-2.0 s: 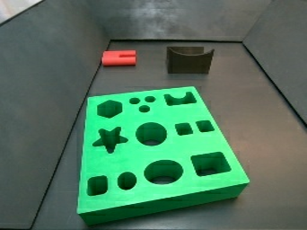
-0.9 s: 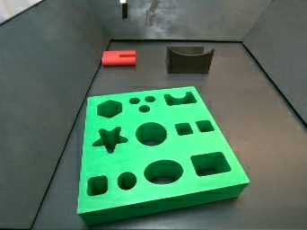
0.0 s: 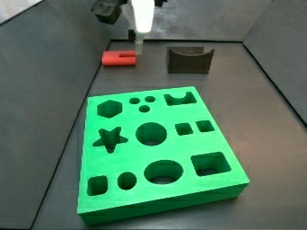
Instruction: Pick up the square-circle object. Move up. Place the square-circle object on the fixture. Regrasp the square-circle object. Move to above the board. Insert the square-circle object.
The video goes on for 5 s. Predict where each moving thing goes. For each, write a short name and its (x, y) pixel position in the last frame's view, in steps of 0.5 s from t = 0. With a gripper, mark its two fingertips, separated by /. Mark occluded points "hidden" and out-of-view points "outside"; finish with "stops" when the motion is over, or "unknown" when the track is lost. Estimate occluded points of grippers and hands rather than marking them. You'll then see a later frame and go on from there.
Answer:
red square-circle peg: (119, 58) (119, 58) (119, 58) (119, 58) (119, 59) (119, 56) (116, 43) (115, 27) (112, 9) (118, 1) (132, 0)
gripper: (139, 54)/(133, 43) (130, 63)/(128, 52) (135, 67)/(134, 56) (134, 64)/(133, 59) (133, 64)/(133, 59) (135, 61)/(134, 56) (133, 48)/(133, 43) (133, 34)/(132, 29) (131, 13)/(131, 10) (135, 2)/outside outside

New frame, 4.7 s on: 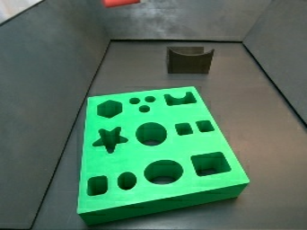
red square-circle peg: (123, 0) (138, 0) (154, 0) (172, 0) (187, 0) (193, 2) (192, 17) (191, 40) (191, 51) stops
gripper: (143, 1)/outside outside outside (186, 2)/(172, 3) (195, 3)/(181, 3) (199, 4)/(185, 4) (196, 31)/(183, 31) (194, 53)/(182, 53) (194, 61)/(183, 61) (204, 51)/(177, 51) (209, 31)/(180, 31)

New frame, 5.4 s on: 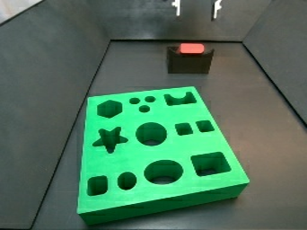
gripper: (214, 18)/(182, 17) (220, 3)/(184, 0) (219, 2)/outside (217, 0)/outside outside outside outside (209, 7)/(177, 5) (204, 29)/(175, 29) (202, 46)/(174, 46) (202, 52)/(175, 52)

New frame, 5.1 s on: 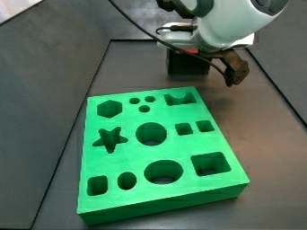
red square-circle peg: (190, 52) (187, 41) (191, 16) hidden hidden hidden hidden hidden (151, 1) (138, 19) (122, 58)
gripper: (202, 52)/(175, 52) (194, 44)/(182, 44) (197, 19)/(184, 20) outside outside outside outside outside outside (162, 20)/(129, 17) (136, 63)/(99, 64)

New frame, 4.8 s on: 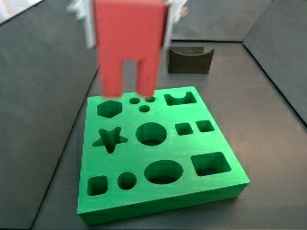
red square-circle peg: (130, 44) (110, 78) (91, 111) (89, 131) (106, 142) (102, 152) (97, 156) (100, 156) (97, 157) (80, 160) (84, 156)
green shape board: (156, 150) (156, 150) (156, 150) (156, 150) (156, 150) (156, 150) (156, 150) (156, 150) (153, 149) (140, 146) (139, 137)
gripper: (152, 44)/(117, 43) (123, 85)/(85, 88) (115, 113)/(78, 117) (113, 129)/(77, 134) (129, 142)/(94, 147) (121, 151)/(89, 157) (121, 160)/(88, 164) (124, 155)/(91, 160) (122, 155)/(90, 159) (98, 160)/(67, 165) (106, 153)/(78, 157)

